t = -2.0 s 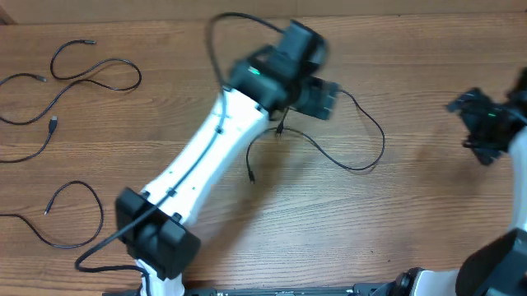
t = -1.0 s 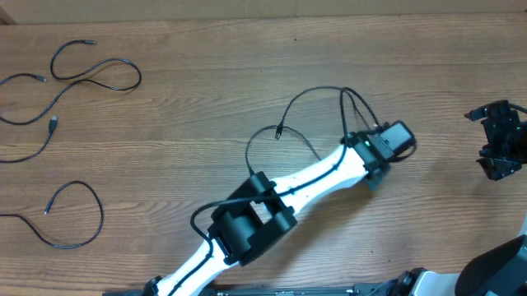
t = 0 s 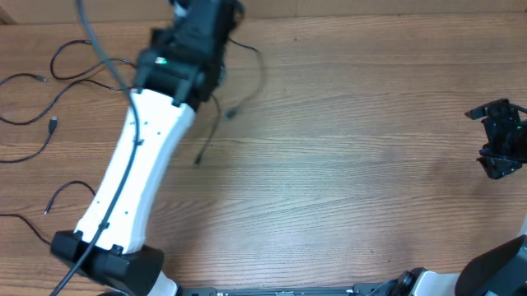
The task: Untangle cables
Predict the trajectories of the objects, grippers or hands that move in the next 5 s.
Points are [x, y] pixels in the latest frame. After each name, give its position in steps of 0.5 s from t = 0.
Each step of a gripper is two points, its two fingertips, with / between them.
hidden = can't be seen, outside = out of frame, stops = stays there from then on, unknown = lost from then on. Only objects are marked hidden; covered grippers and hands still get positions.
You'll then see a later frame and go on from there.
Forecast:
black usb cable: [226, 86] hidden [157, 98] [166, 107] [187, 113] [193, 107] [194, 104] stops
robot's left gripper: [165, 34]/[165, 34] [115, 28]/[116, 28] [120, 62]/[120, 62] [128, 77]/[129, 77] [170, 104]/[174, 105] [147, 77]/[186, 82] [115, 37]/[168, 39] [81, 87]/[146, 87] [76, 197]/[142, 192] [102, 259]/[160, 252] [103, 260]/[160, 253]

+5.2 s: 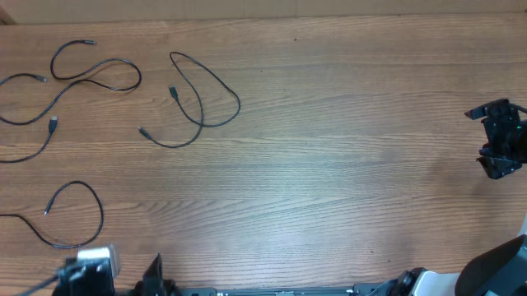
robot's left gripper: [101, 266]/[159, 260] outside/[156, 293] outside [92, 272]/[154, 272] [126, 199]/[177, 200] [141, 170]/[187, 171] [152, 173]/[194, 175] stops
robot's right gripper: [468, 116]/[480, 157] [468, 116]/[480, 157] [468, 116]/[480, 157] [468, 116]/[480, 157] [468, 116]/[480, 157] [468, 116]/[480, 157] [468, 116]/[480, 157] [468, 116]/[480, 157] [468, 116]/[480, 157] [470, 115]/[482, 156] [481, 92]/[495, 133]

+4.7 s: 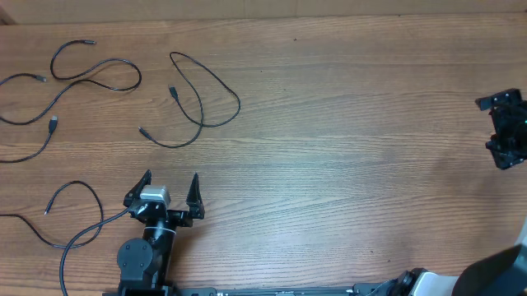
robot's right gripper: [479, 102]/[492, 143] [463, 97]/[481, 136] [412, 151]/[439, 172] [432, 157]/[463, 164] [416, 168]/[446, 168] [411, 158]/[440, 165] [419, 154]/[445, 168] [405, 158]/[438, 171] [381, 164]/[425, 163] stops

